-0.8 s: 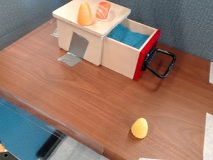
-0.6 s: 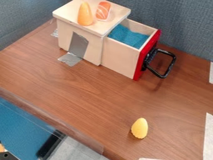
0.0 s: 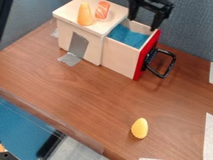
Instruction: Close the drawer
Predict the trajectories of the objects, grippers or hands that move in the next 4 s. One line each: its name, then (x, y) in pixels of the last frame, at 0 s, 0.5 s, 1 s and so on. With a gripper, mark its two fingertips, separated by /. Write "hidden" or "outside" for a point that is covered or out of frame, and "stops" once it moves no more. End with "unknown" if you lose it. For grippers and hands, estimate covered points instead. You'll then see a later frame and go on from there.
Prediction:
wooden drawer with red front and black handle: (132, 49) (132, 49) (132, 49) (132, 49) (132, 49) (128, 47) (123, 45) (112, 41) (98, 35)
black robot gripper: (131, 20)/(152, 31) (156, 40)/(177, 54) (165, 57)/(186, 72) (158, 67)/(177, 82) (158, 71)/(166, 80) (153, 69)/(160, 77) (149, 68)/(154, 74) (137, 61)/(143, 67) (122, 52)/(127, 58)

